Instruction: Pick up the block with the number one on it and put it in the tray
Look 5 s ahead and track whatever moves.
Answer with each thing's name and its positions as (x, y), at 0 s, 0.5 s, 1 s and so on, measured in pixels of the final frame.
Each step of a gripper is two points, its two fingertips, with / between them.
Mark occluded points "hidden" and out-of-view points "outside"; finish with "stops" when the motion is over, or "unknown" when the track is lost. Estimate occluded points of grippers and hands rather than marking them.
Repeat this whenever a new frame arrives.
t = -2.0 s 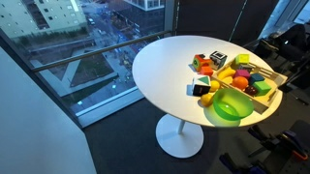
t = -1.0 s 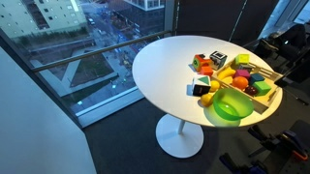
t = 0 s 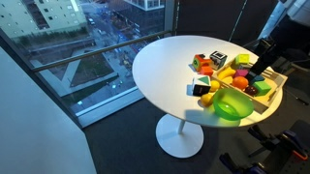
gripper: (261, 67)/(248, 79) (247, 66)/(234, 76) (241, 70)/(228, 79) (235, 73)/(223, 82) (229, 72)/(218, 82) (228, 72)/(218, 82) (222, 73)/(212, 83) (213, 76)/(204, 86) (212, 77)/(203, 87) (216, 80)/(206, 89) (216, 84)/(205, 92)

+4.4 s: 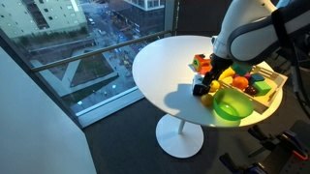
black and white patterned soft number block: (201, 86) (201, 86) (201, 86) (200, 86) (197, 84) (195, 83) (193, 82) stops
gripper: (215, 80)/(205, 89) (216, 83)/(206, 92) (214, 84)/(203, 93) (211, 83)/(200, 91) (208, 86)/(200, 91) (204, 89)/(204, 89) (204, 87)/(204, 87) (203, 80)/(202, 80) (206, 74)/(199, 79) (207, 69)/(197, 77) (205, 67)/(197, 77)

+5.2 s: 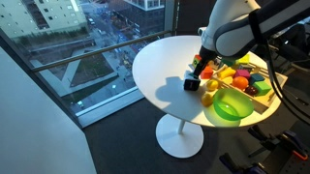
gripper: (203, 68)/(196, 78) (201, 70)/(195, 80) (200, 70)/(195, 81) (200, 73)/(196, 81) (200, 76)/(198, 78) (203, 71)/(203, 71) (210, 61)/(209, 62) (213, 61)/(209, 65) (215, 61)/(205, 68) (211, 66)/(200, 73) (206, 72)/(194, 78)

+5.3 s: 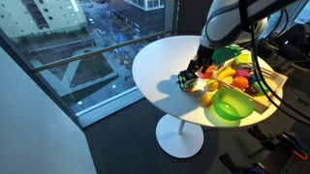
black and white patterned soft number block: (187, 80) (187, 80) (187, 81) (187, 81) (188, 80) (189, 78) (196, 75) (211, 69) (226, 63) (250, 62) (270, 64)
gripper: (202, 73)/(190, 78) (200, 73)/(187, 78) (198, 74)/(186, 79) (197, 75)/(185, 80) (195, 76)/(186, 80) (192, 77)/(189, 78) (198, 73)/(196, 74) (213, 64)/(211, 65) (231, 59)/(229, 60) (256, 59)/(254, 60) (278, 60)/(275, 61)

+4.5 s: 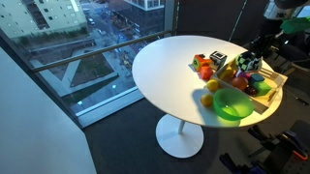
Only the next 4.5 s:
black and white patterned soft number block: (248, 62) (270, 63) (281, 66) (281, 69) (278, 73) (274, 76) stops
gripper: (254, 59)/(252, 60) (276, 60)/(274, 61) (289, 63)/(286, 63) (291, 62)/(281, 64) (292, 60)/(275, 63) (283, 62)/(267, 65) (275, 63)/(260, 66) (273, 57)/(258, 61) (281, 49)/(268, 55) (289, 37)/(276, 45)

